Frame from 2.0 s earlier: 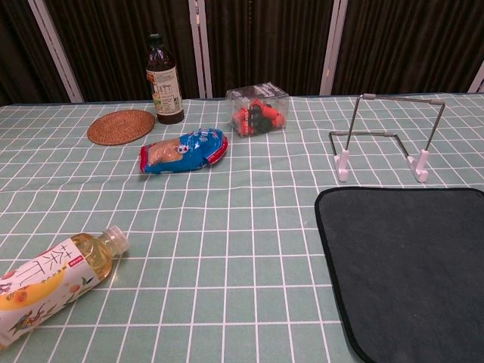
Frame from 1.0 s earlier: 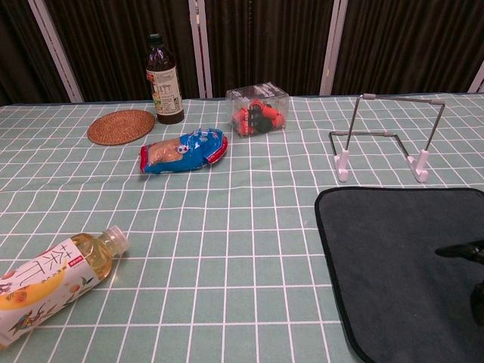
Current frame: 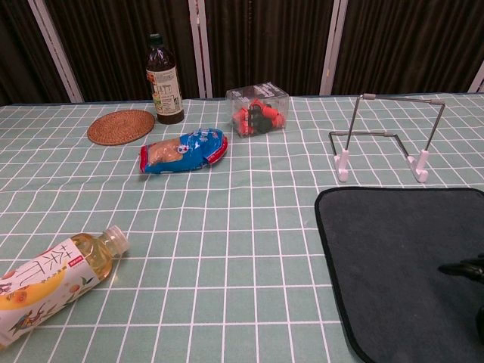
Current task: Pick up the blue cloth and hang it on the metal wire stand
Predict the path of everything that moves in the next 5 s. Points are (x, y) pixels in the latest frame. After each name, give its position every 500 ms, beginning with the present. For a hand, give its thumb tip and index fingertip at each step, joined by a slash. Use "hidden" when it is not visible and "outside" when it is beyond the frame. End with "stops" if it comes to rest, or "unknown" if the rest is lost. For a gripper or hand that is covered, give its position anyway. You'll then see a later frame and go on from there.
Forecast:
blue and grey cloth: (425, 271) (425, 271) (425, 271) (423, 270) (414, 241) (409, 229) (407, 224) stops
five-fingered robot hand: (482, 361)/(482, 344) (482, 361)/(482, 344) (482, 361)/(482, 344) (482, 338)/(482, 322) (452, 237)/(442, 224) (438, 210)/(415, 192) (431, 199)/(414, 182) (430, 198)/(414, 181) (436, 206)/(406, 154) (470, 227)/(437, 169) (482, 247)/(482, 218)

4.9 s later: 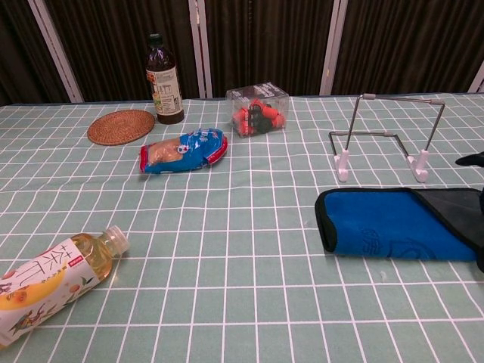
five-fingered robot hand: (482, 246)/(482, 213) (482, 253)/(476, 236) (482, 250)/(476, 234) (482, 249)/(478, 236) (482, 240)/(479, 225) (482, 209)/(480, 183) (479, 213)/(470, 142) (449, 180)/(408, 92) (395, 213)/(329, 161) (369, 232)/(305, 203) (362, 234)/(311, 216)

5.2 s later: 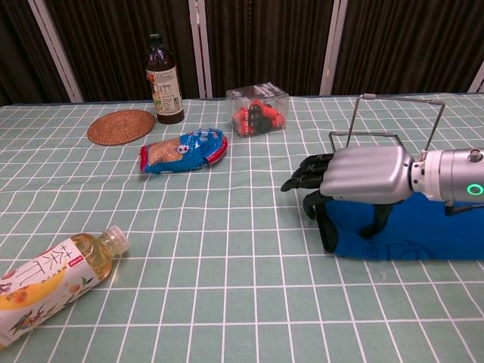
blue and grey cloth: (413, 224) (414, 224) (415, 224) (416, 224) (417, 224) (419, 225) (420, 225) (421, 223) (422, 205) (417, 148) (437, 91)
five-fingered robot hand: (360, 234)/(312, 219) (360, 234)/(317, 220) (361, 234)/(322, 220) (362, 233)/(327, 219) (361, 231)/(333, 222) (359, 226)/(341, 223) (365, 224)/(350, 221) (366, 216)/(351, 216) (380, 179)/(363, 172) (423, 80)/(407, 55) outside

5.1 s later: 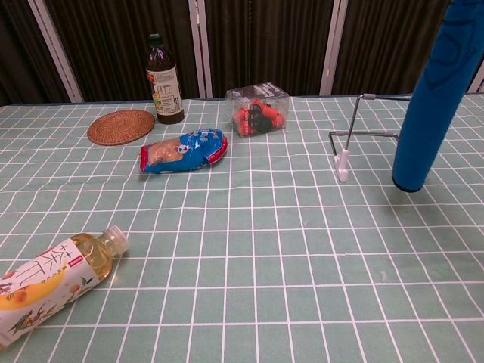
blue and grey cloth: (442, 79) (440, 85) (419, 85) (414, 87) (407, 92) (405, 90) (401, 98) (398, 106) (397, 122) (396, 136) (396, 136)
five-fingered robot hand: outside outside (448, 10)/(443, 0) (434, 11)/(429, 0) (419, 18)/(414, 0) (412, 19)/(408, 0) (398, 28)/(395, 10) (387, 43)/(383, 26) (384, 62)/(380, 20) (388, 64)/(390, 5) (395, 47)/(405, 0)

